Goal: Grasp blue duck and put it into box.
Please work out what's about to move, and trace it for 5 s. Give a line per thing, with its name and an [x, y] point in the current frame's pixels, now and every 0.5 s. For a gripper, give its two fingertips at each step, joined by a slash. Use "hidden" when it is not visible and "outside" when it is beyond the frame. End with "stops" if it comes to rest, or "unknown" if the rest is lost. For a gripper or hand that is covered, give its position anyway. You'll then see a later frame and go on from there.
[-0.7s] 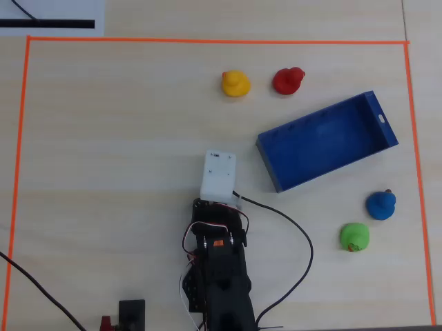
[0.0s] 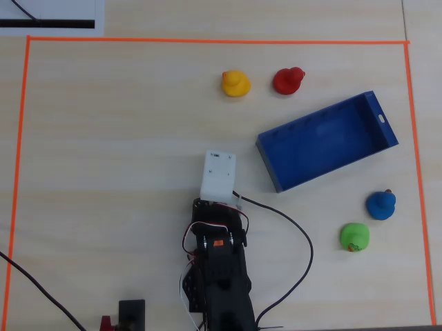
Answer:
gripper: [212, 203]/[204, 201] [212, 203]/[204, 201] [211, 203]/[203, 201] [211, 203]/[203, 201] [239, 176]/[239, 176] [361, 147]/[347, 135] [429, 204]/[407, 178] [410, 216]/[389, 192] [400, 217]/[380, 194] [399, 210]/[394, 204] [420, 189]/[418, 183]

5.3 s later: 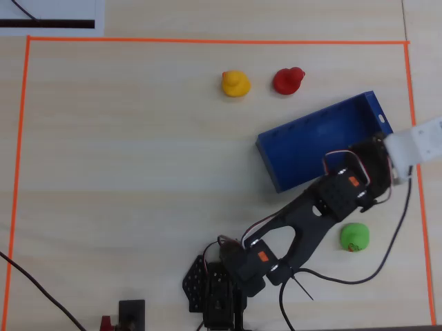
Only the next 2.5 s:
gripper: [384, 146]/[382, 141] [315, 162]/[308, 154] [312, 159]/[301, 145] [225, 184]/[225, 184] [212, 203]/[212, 203] [212, 203]/[209, 202]

